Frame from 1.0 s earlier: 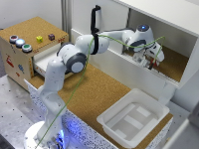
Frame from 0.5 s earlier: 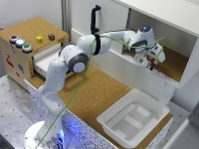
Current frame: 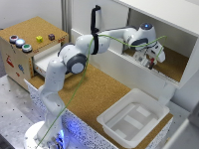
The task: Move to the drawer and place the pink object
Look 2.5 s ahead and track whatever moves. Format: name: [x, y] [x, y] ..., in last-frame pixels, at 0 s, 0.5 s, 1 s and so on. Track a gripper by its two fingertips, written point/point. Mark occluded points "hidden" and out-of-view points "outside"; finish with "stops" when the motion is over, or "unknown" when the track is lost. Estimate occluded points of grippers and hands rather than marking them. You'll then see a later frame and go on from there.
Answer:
pink cube: [152, 61] [147, 58] [136, 61] [120, 60] [101, 57] [81, 53]
gripper: [156, 60]/[152, 57] [149, 57]/[146, 55] [140, 59]/[136, 57] [125, 57]/[120, 55] [105, 54]/[100, 53] [84, 49]/[80, 49]

